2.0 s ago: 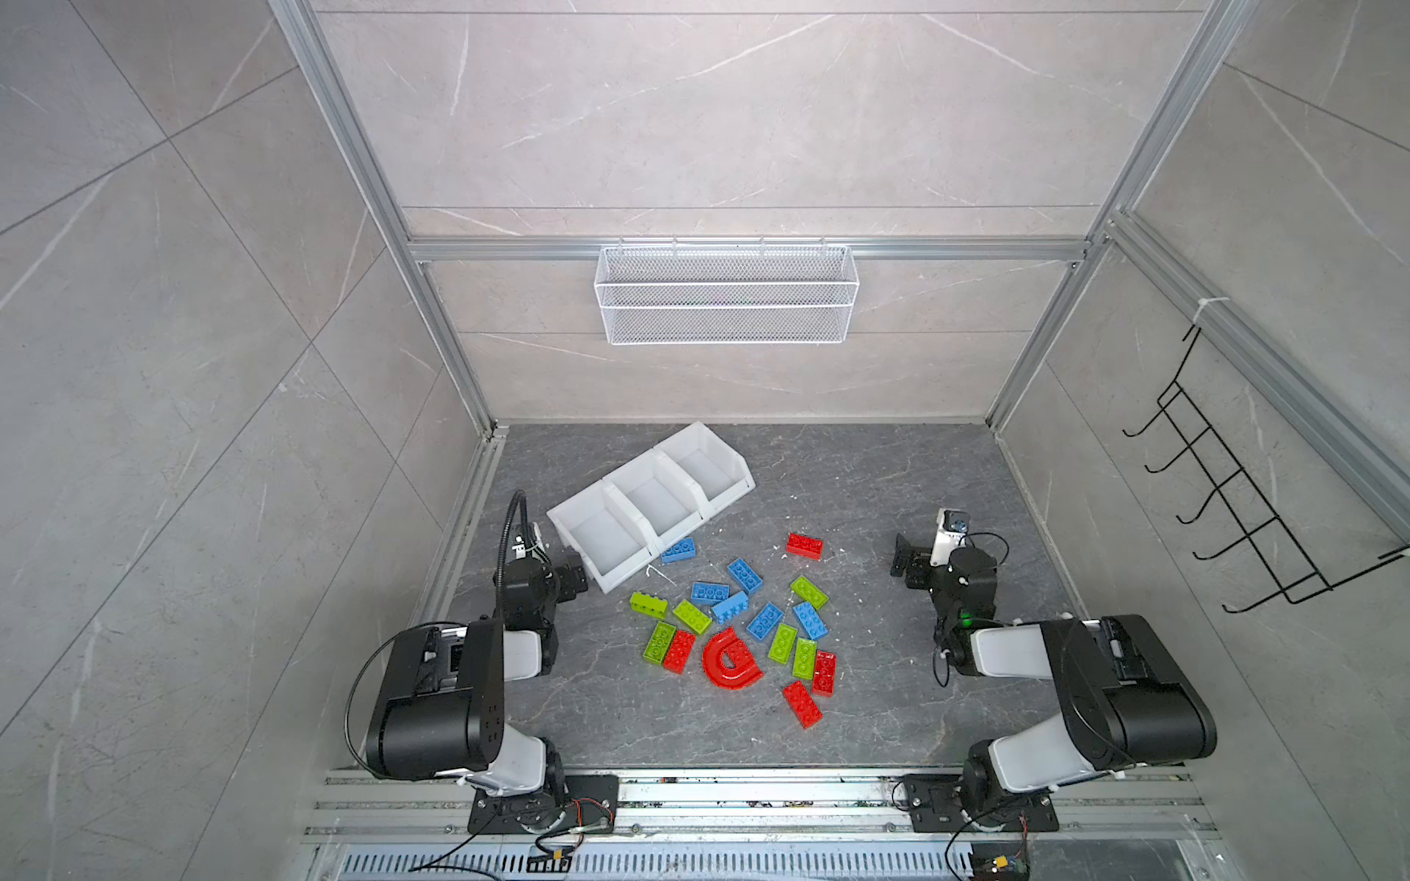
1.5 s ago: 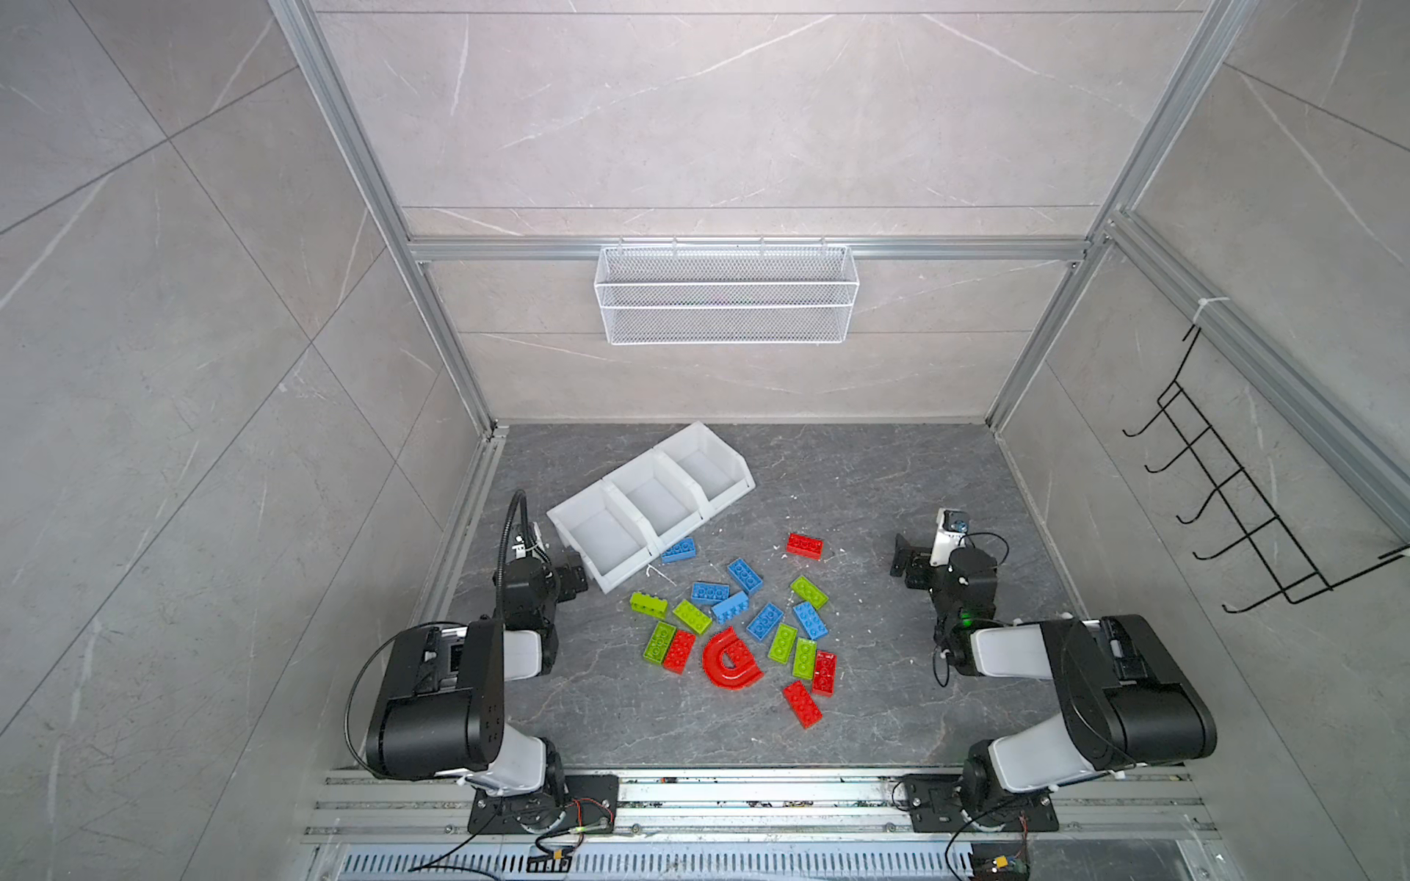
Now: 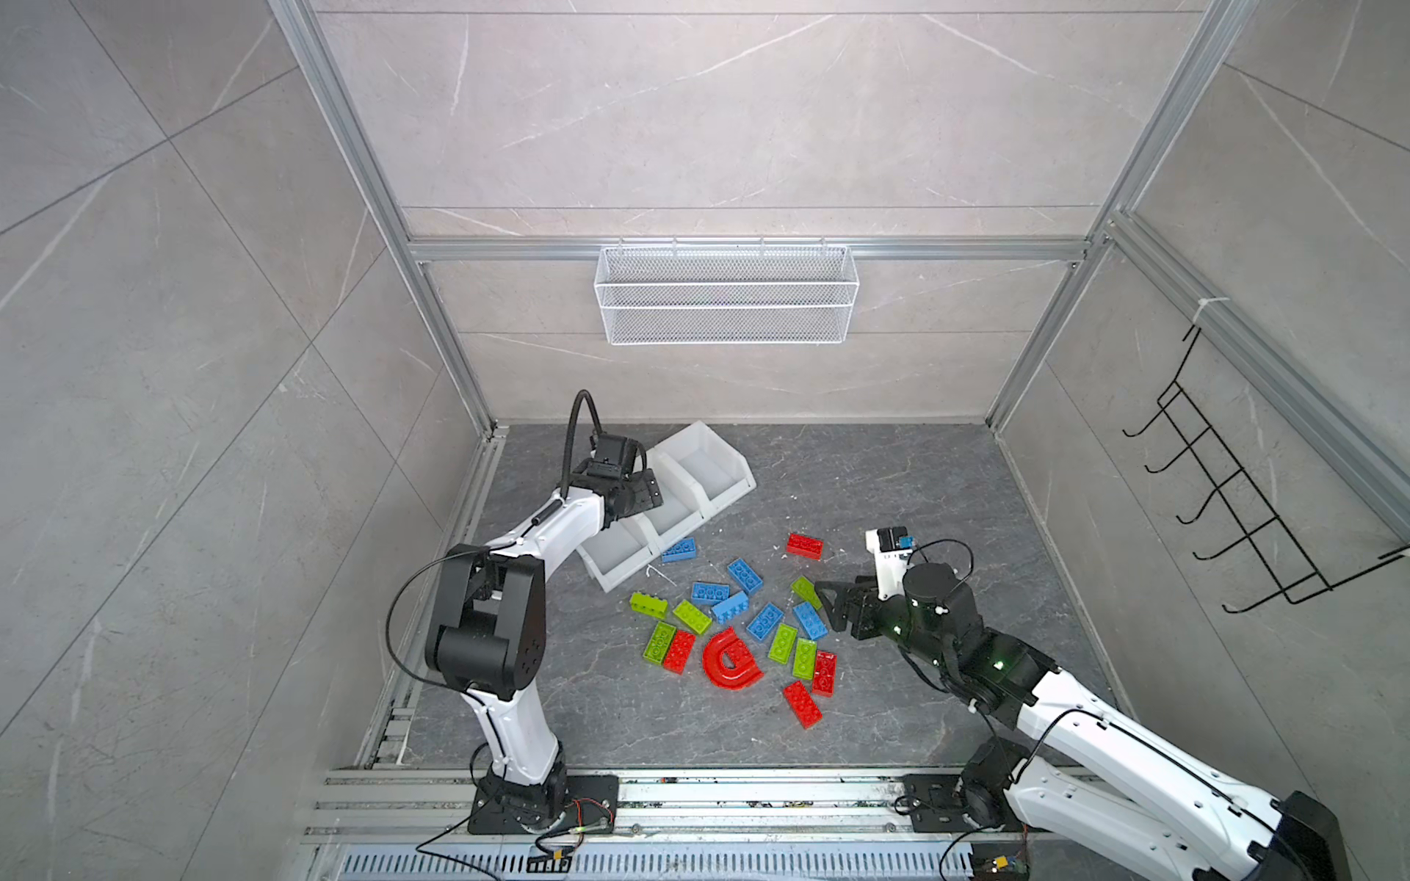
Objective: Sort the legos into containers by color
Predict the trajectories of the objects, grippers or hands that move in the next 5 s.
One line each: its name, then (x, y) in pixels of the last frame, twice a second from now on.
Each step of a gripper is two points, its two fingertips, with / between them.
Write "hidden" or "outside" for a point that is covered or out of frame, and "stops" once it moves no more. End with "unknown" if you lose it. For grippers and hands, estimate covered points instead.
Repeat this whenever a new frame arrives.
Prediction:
white three-compartment tray: (652, 504) (663, 499) (676, 492) (727, 491) (744, 518) (750, 512) (756, 497) stops
red lego brick: (804, 544) (804, 544) (804, 544) (806, 548) (810, 577) (811, 577) (811, 575) (811, 575) hidden hidden hidden
left gripper: (656, 507)/(650, 482) (651, 502)/(647, 487) (658, 488)/(656, 474) (709, 487)/(709, 474) (726, 512)/(726, 498) (730, 510)/(730, 496) (736, 509)/(736, 490) (714, 530)/(712, 500) (678, 574)/(678, 540) stops
right gripper: (831, 628)/(817, 586) (826, 632)/(810, 591) (822, 634)/(809, 594) (828, 634)/(815, 592) (835, 636)/(821, 597) (832, 635)/(820, 596) (826, 631)/(816, 593) (804, 615)/(798, 581) (791, 601)/(786, 567) (790, 596)/(786, 559) (787, 589)/(785, 557)

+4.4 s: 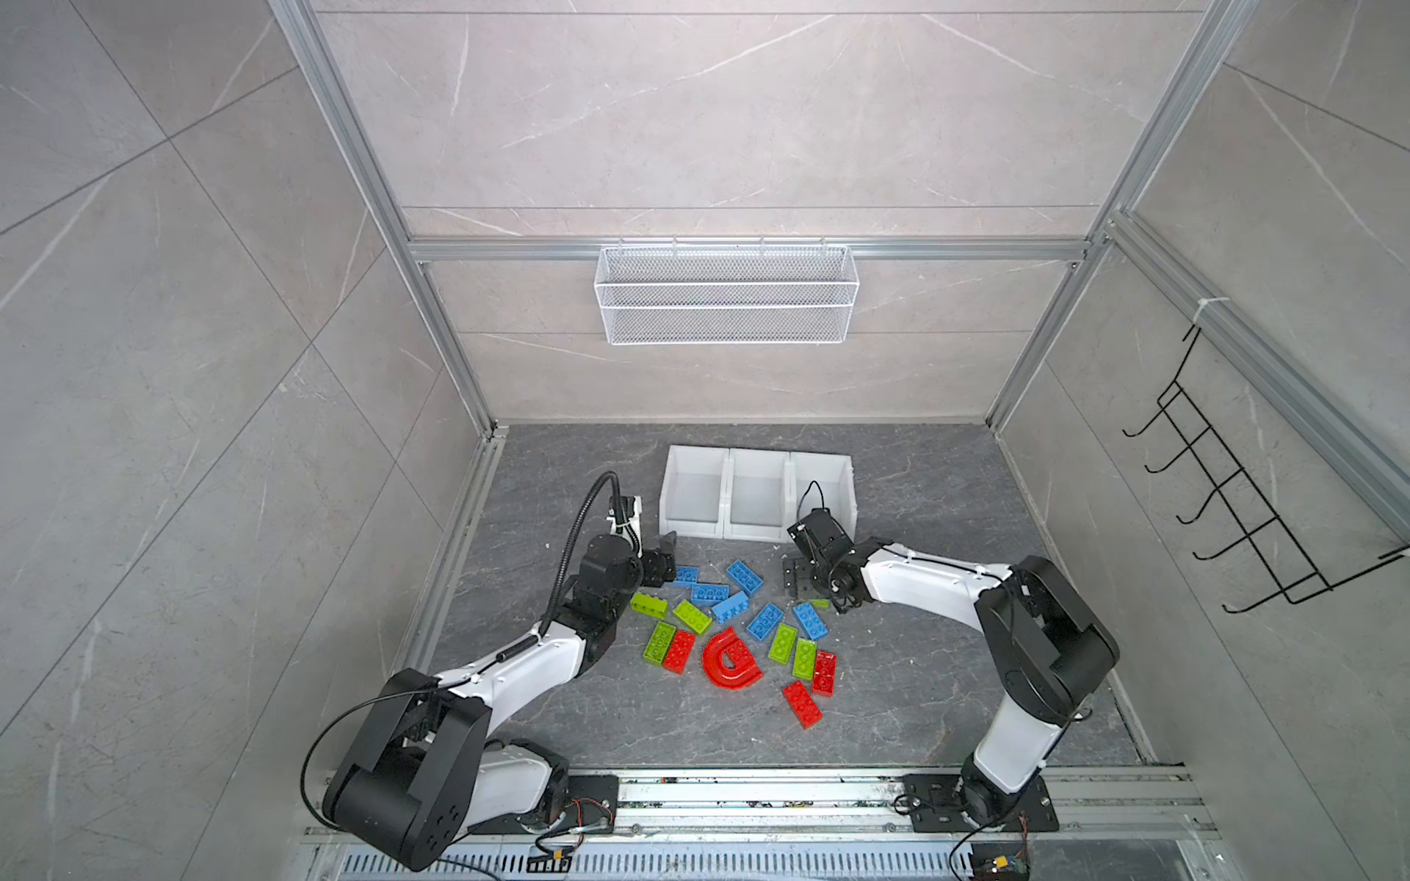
right gripper: (791, 597)/(786, 559) (788, 590)/(785, 558) (792, 580)/(789, 550) (812, 530)/(811, 499) (811, 512)/(811, 478) (811, 529)/(810, 491) (800, 585)/(796, 548) (792, 608)/(789, 573) (788, 600)/(786, 568) (771, 559)/(768, 527) (765, 538)/(760, 503)

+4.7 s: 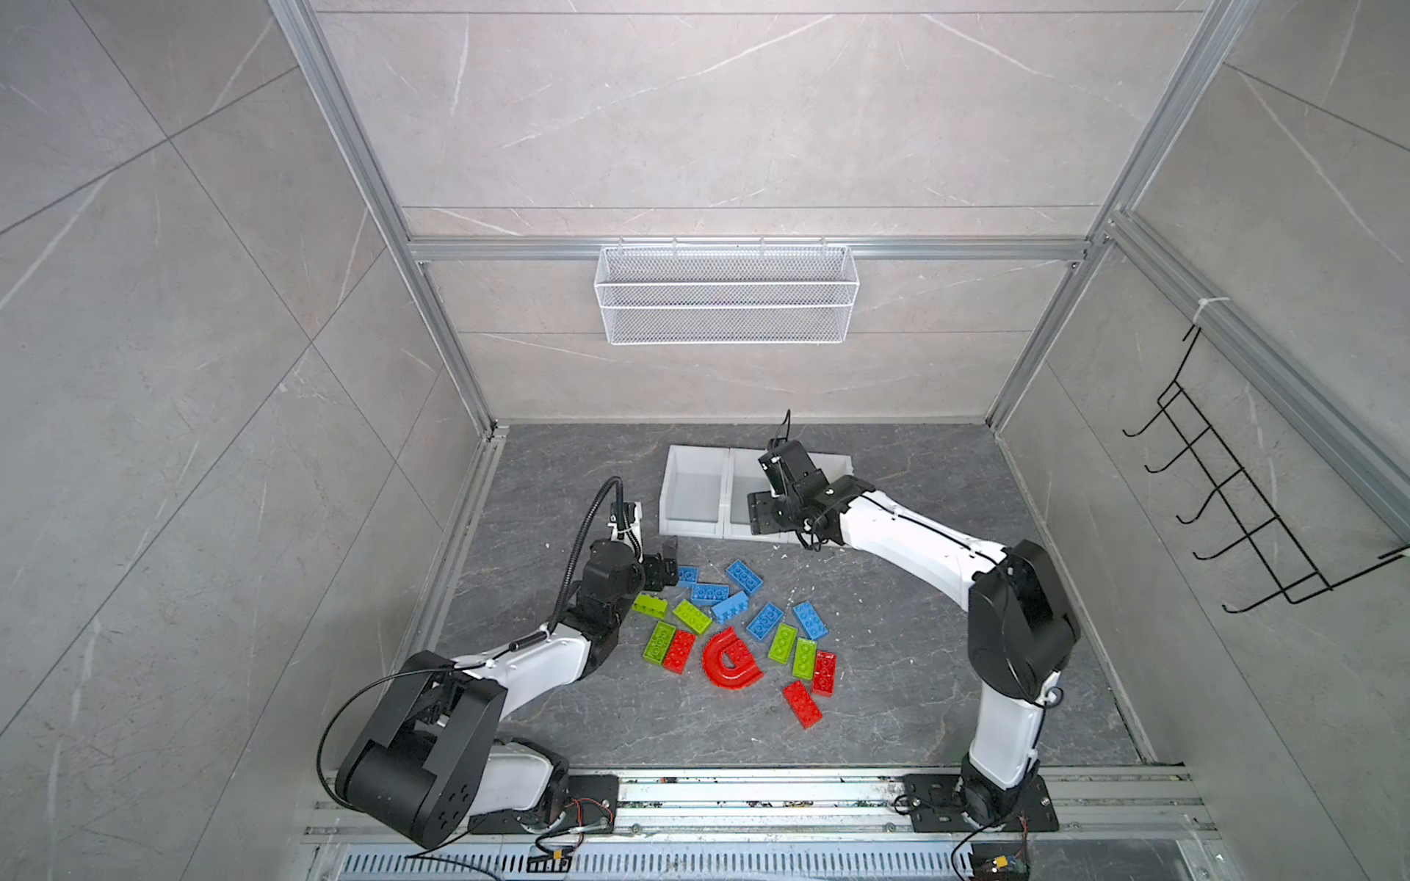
blue lego brick: (808, 621) (808, 621) (808, 621) (808, 621) (808, 623) (808, 623) (806, 610) (749, 526) (696, 500) (683, 504) (683, 504)
right gripper: (756, 531)/(751, 498) (771, 543)/(766, 507) (786, 555)/(780, 515) (806, 624)/(793, 587) (802, 630)/(789, 597) (800, 628)/(789, 599) (797, 614)/(786, 586) (747, 535)/(738, 511) (701, 511)/(690, 487) (694, 507)/(683, 476) (740, 542)/(729, 511)

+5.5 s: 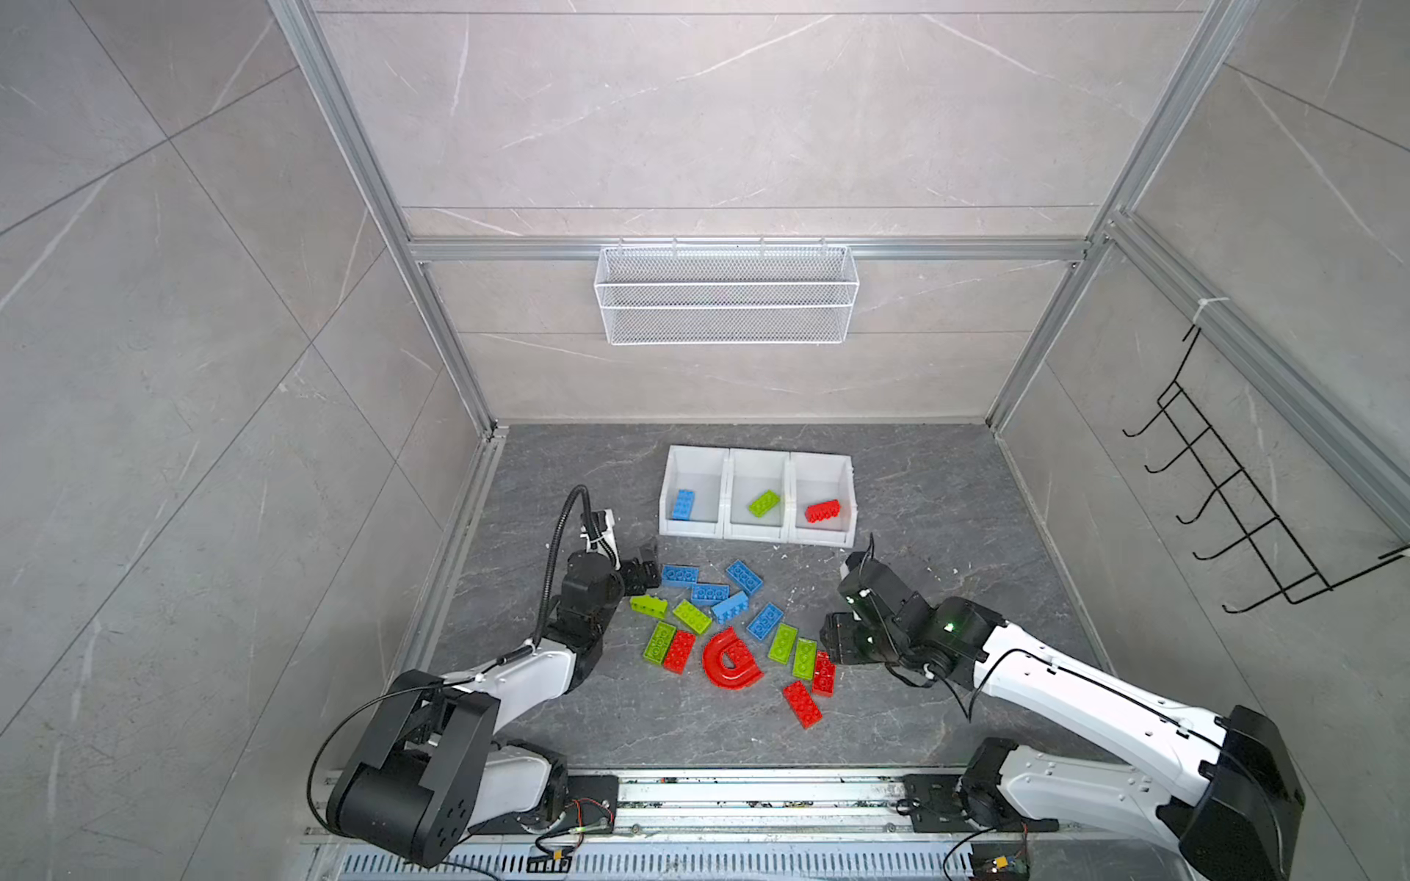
red lego brick: (824, 672) (824, 672) (831, 667) (839, 668) (840, 670) (838, 624) (837, 567) hidden (810, 493) stops
right gripper: (835, 663)/(824, 626) (828, 689)/(818, 650) (833, 697)/(824, 656) (828, 688)/(818, 648) (826, 686)/(815, 653) (831, 642)/(822, 612) (836, 587)/(830, 556) (822, 512)/(815, 484) (815, 519)/(806, 490) (834, 624)/(815, 596) (823, 712)/(800, 677)

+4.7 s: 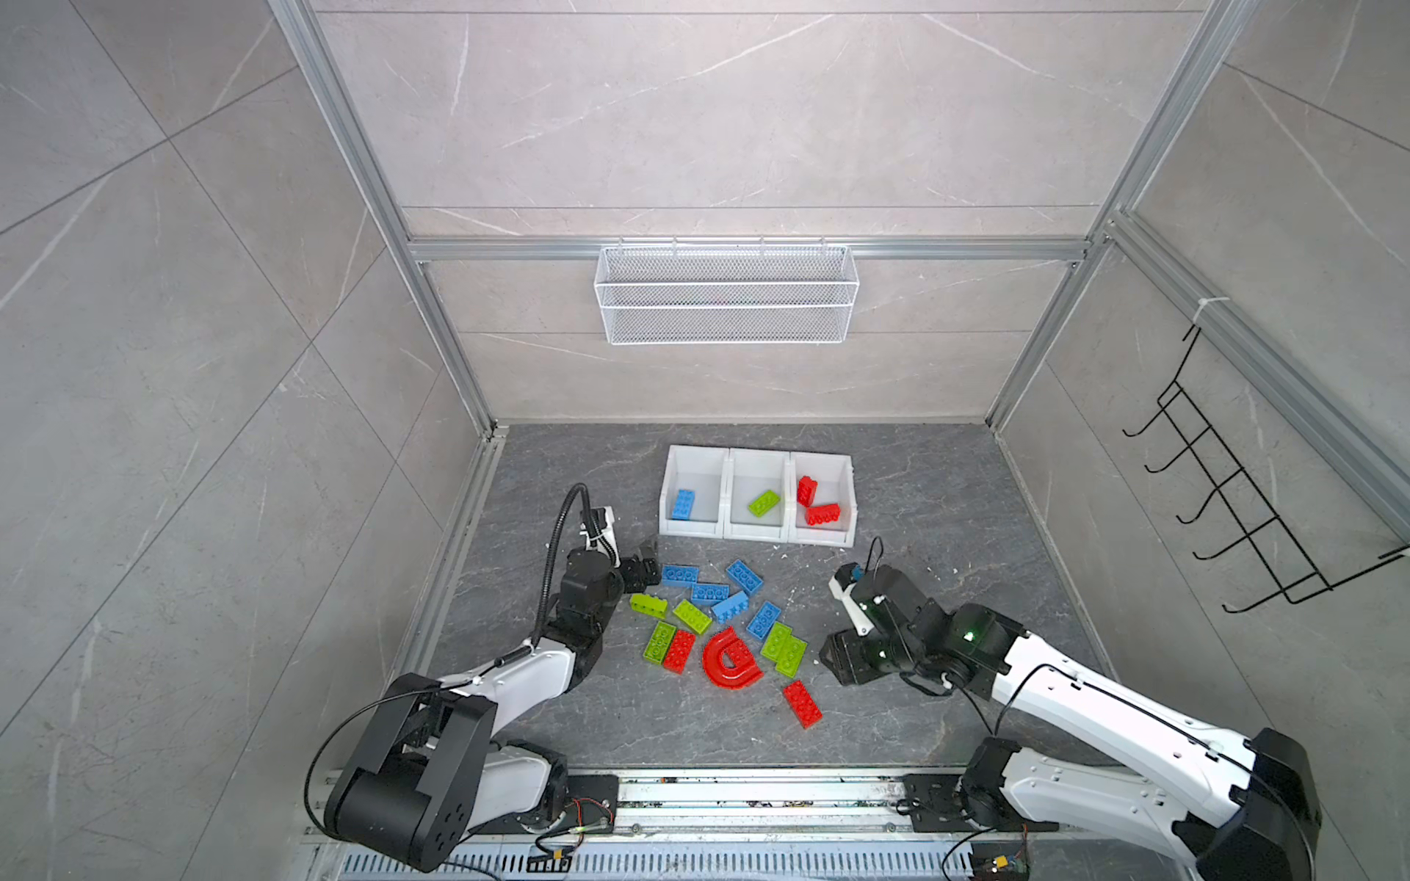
red lego brick: (802, 703) (802, 703) hidden hidden hidden hidden hidden (831, 515) stops
right gripper: (842, 683)/(820, 654) (814, 727)/(790, 689) (803, 734)/(779, 694) (807, 728)/(787, 694) (822, 611)/(809, 582) (832, 512)/(825, 486) (829, 510)/(822, 484) (820, 550)/(811, 520) (802, 641)/(790, 607) (795, 691)/(783, 654) (810, 681)/(800, 643)

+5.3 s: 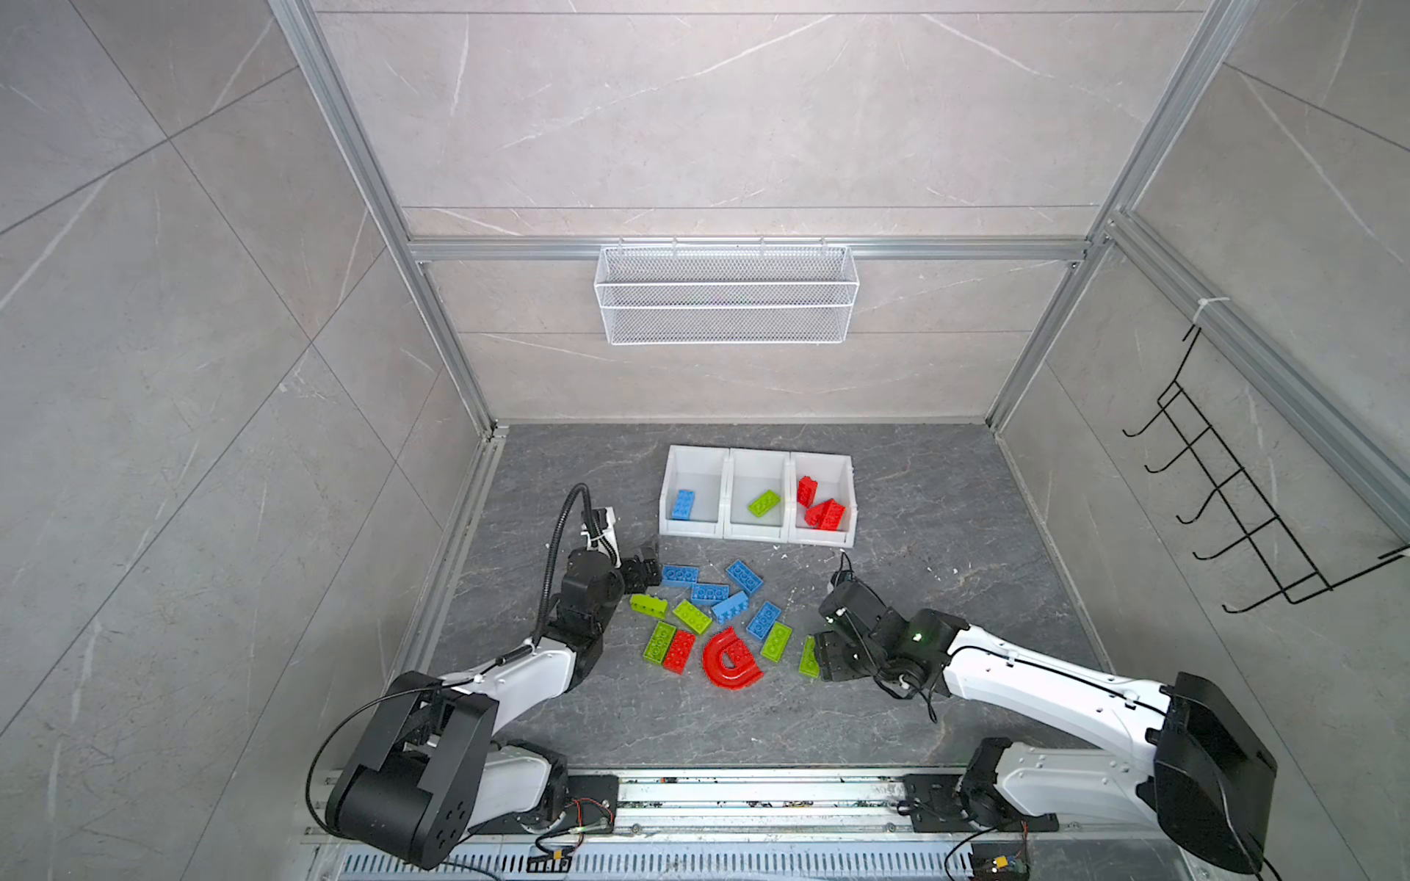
green lego brick: (811, 656) hidden hidden hidden (758, 531) (756, 513) stops
left gripper: (656, 581)/(652, 546) (656, 581)/(652, 546) (656, 581)/(652, 546) (656, 581)/(652, 546) (656, 581)/(652, 546) (679, 583)/(680, 549) (704, 584)/(712, 553) (730, 586)/(745, 557) (732, 619)/(754, 591) (739, 628)/(761, 602) (743, 623)/(762, 597)
right gripper: (826, 678)/(817, 639) (803, 682)/(794, 646) (802, 681)/(793, 650) (782, 616)/(772, 587) (762, 551)/(751, 524) (776, 553)/(762, 522) (798, 572)/(780, 536) (819, 590)/(797, 549) stops

